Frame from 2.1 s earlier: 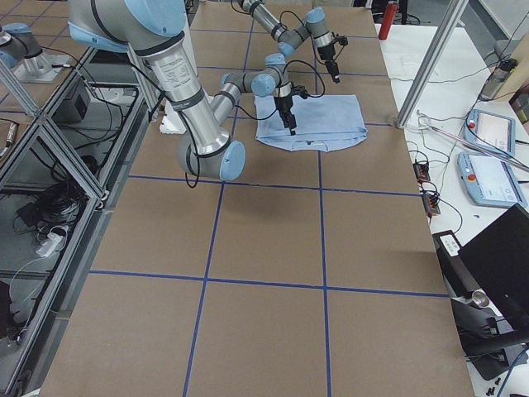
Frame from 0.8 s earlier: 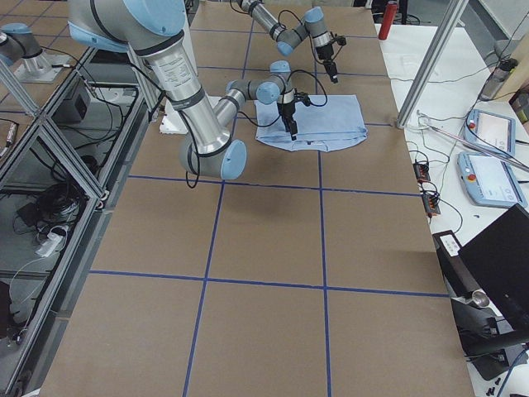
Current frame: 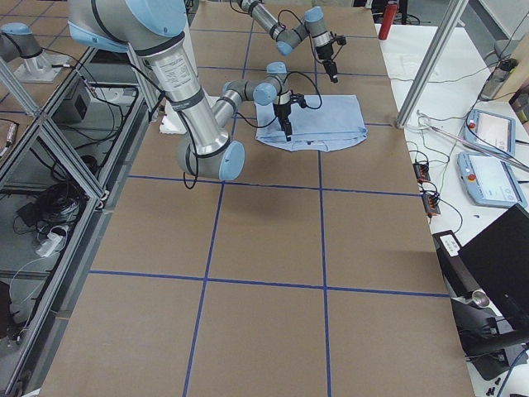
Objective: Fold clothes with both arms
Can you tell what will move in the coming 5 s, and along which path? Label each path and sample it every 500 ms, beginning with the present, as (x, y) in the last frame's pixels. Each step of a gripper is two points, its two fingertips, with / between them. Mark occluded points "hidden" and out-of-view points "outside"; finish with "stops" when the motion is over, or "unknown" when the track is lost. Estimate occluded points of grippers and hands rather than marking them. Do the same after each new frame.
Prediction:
robot's right gripper: (284, 133)/(289, 141) (283, 146)/(288, 154) (288, 141)/(294, 150) (309, 127)/(313, 135) (323, 135)/(328, 143) (332, 130)/(337, 140) (303, 115)/(299, 127) (281, 125)/(270, 136) (272, 134)/(261, 144) (270, 137)/(261, 145) (268, 139)/(262, 144)

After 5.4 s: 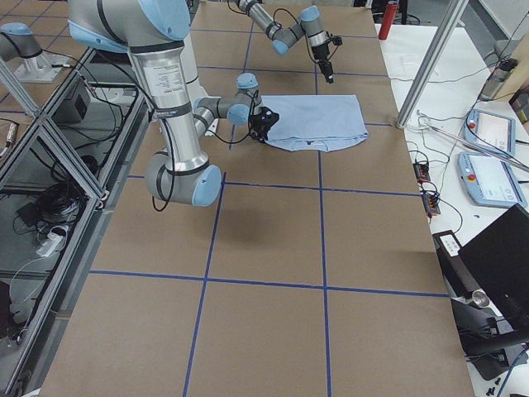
light blue shirt: (311, 122) (310, 122) (308, 123) (304, 125) (303, 125) (303, 125) (300, 125) (297, 125) (293, 126) (295, 127) (304, 129)
robot's left gripper: (329, 82)/(332, 84) (329, 82)/(332, 83) (300, 86)/(304, 87) (260, 95)/(265, 97) (249, 97)/(253, 100) (247, 98)/(251, 100) (248, 100)/(249, 100) (244, 90)/(244, 90) (243, 74)/(243, 74) (276, 74)/(276, 74) (305, 80)/(305, 80)
robot's right gripper: (266, 140)/(263, 142) (265, 138)/(264, 138) (259, 138)/(258, 139) (254, 138)/(254, 138) (254, 138)/(254, 139) (254, 139)/(254, 139) (254, 138)/(254, 139) (242, 133)/(241, 133) (243, 122)/(242, 122) (276, 116)/(275, 117) (305, 127)/(304, 128)

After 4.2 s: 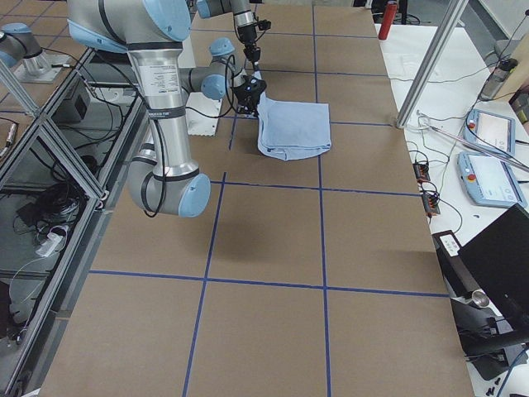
light blue shirt: (291, 126) (299, 128) (307, 130) (312, 131) stops
robot's left gripper: (257, 72)/(257, 72) (291, 75)/(291, 75) (320, 85)/(320, 85) (345, 80)/(347, 82) (335, 66)/(336, 68) (328, 49)/(328, 51) (328, 21)/(326, 24) outside/(324, 1) outside outside outside
robot's right gripper: (257, 117)/(256, 117) (290, 121)/(289, 122) (321, 134)/(320, 135) (358, 137)/(355, 144) (366, 145)/(362, 163) (356, 149)/(352, 167) (338, 169)/(337, 189) (324, 206)/(326, 231) (320, 213)/(323, 238) (314, 215)/(318, 240) (308, 213)/(311, 238)

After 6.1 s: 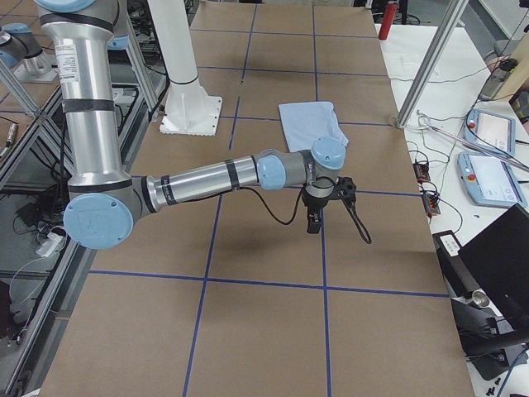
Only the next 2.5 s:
robot's right gripper: (308, 207)/(310, 231) (302, 213)/(302, 239) (304, 213)/(304, 238) (311, 214)/(311, 239) (312, 210)/(313, 236) (313, 204)/(315, 230)

